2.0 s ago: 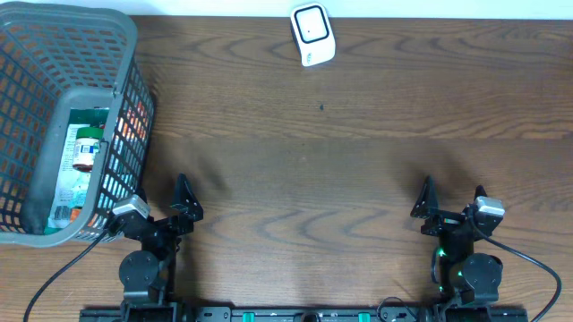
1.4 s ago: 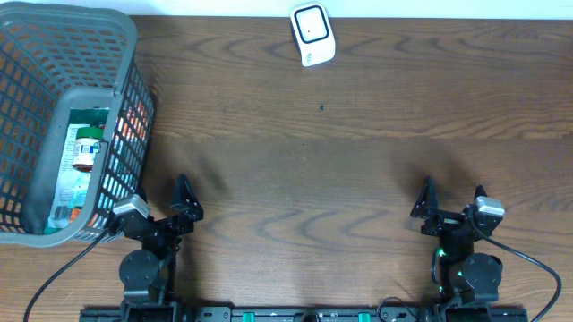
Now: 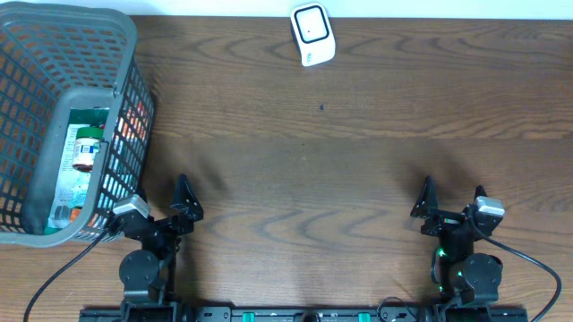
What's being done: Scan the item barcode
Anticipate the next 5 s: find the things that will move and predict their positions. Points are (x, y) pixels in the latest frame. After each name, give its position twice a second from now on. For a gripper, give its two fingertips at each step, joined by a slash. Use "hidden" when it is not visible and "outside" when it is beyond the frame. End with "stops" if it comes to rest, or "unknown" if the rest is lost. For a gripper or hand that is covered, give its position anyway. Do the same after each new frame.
robot's left gripper: (144, 190)/(183, 177) (144, 190)/(183, 177) (144, 190)/(183, 177) (144, 190)/(183, 177) (143, 202)/(184, 188) (130, 191)/(185, 179) (136, 129)/(189, 114) (49, 128)/(98, 97) outside/(38, 106) (25, 151)/(69, 124) (54, 152)/(95, 130)
robot's right gripper: (430, 178)/(475, 187) (430, 178)/(475, 187) (430, 178)/(475, 187) (430, 178)/(475, 187) (430, 178)/(475, 187) (429, 178)/(475, 187) (429, 178)/(474, 186) (425, 173)/(476, 174) (407, 140)/(453, 142) (394, 147)/(437, 149) (394, 147)/(437, 149)

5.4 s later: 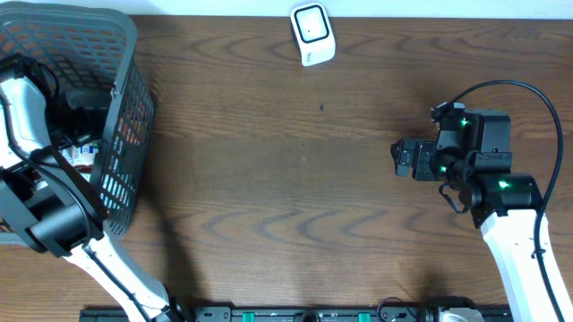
green-lidded jar: (87, 149) (86, 149) (85, 149) hidden hidden (229, 112) (292, 152) (341, 184) stops
robot's left gripper: (70, 162)/(109, 141) (79, 164)/(114, 143) (85, 164)/(110, 147) (34, 114)/(63, 96) (51, 82)/(92, 62) (261, 138)/(295, 140) (317, 172)/(346, 181) (325, 184)/(353, 194) (322, 183)/(357, 195) (304, 129)/(345, 139) (87, 79)/(133, 55)

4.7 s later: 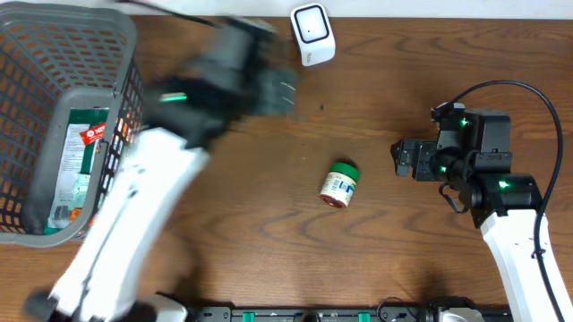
light teal wipes packet: (87, 186) (87, 186) (87, 186) (87, 186) (86, 185) (84, 181) (81, 148) (78, 106) (236, 139) (296, 174) (294, 176)
robot's left gripper: (236, 83)/(283, 82) (37, 112)/(78, 78) (55, 171)/(86, 138) (71, 200)/(94, 167) (84, 209)/(105, 177) (89, 192)/(93, 185) (16, 130)/(20, 122) (78, 106)/(84, 99) (250, 133)/(257, 131) (277, 161)/(308, 161) (289, 157)/(293, 157)

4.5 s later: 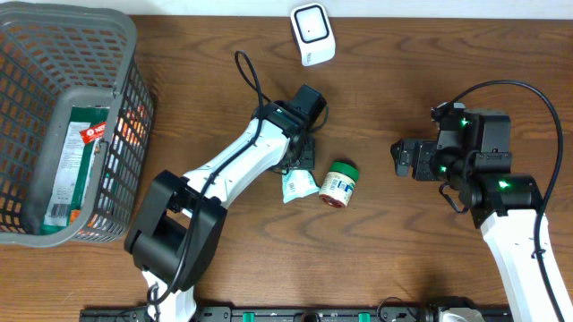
robot's left gripper: (277, 161)/(308, 161) (289, 157)/(293, 157) (290, 162)/(291, 162) (275, 172)/(276, 172) (282, 150)/(284, 150) (291, 175)/(292, 175) (294, 146)/(297, 147) (285, 156)/(288, 156) (281, 143)/(284, 143) (263, 168)/(266, 168) (270, 172)/(273, 173)

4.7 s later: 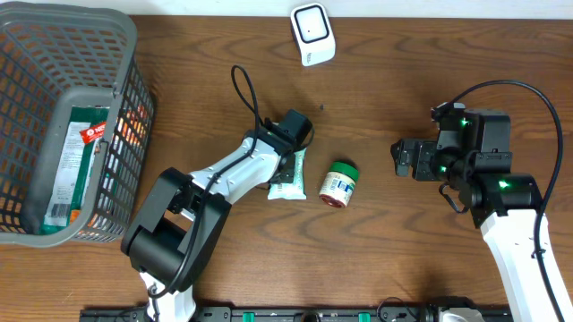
light teal wipes packet: (287, 173) (292, 173) (296, 173) stops
small orange and white pack: (81, 216) (81, 216) (81, 216) (81, 216) hidden (81, 216) (81, 216) (81, 216) hidden hidden (98, 119)
robot's left gripper: (267, 173)/(270, 173) (271, 172)/(275, 172) (281, 175)/(284, 175) (248, 126)/(255, 126) (82, 118)/(101, 104) (45, 188)/(58, 162) (74, 213)/(86, 188) (82, 219)/(94, 193) (89, 225)/(92, 219) (55, 192)/(57, 186) (85, 125)/(89, 120)

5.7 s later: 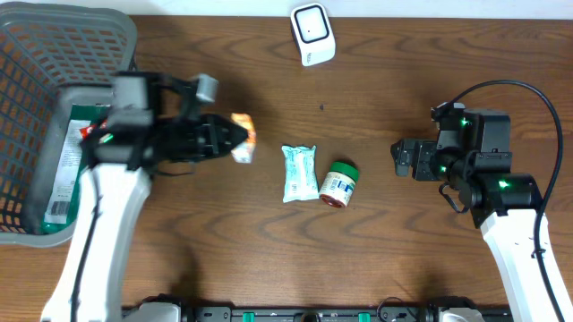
small orange and white pack: (243, 138) (284, 174) (277, 181) stops
orange snack wrapper: hidden (131, 125) (131, 125) (131, 125) (131, 125) (131, 125) (131, 125) (131, 125) (130, 125) (102, 115) (38, 90)
robot's left gripper: (248, 138)/(252, 137) (285, 172)/(289, 171) (270, 178)/(293, 175) (259, 165)/(288, 164) (191, 90)/(231, 85) (48, 93)/(83, 65) (67, 120)/(96, 93) (97, 136)/(118, 118) (113, 138)/(122, 128) (111, 129)/(112, 128) (34, 97)/(36, 95)

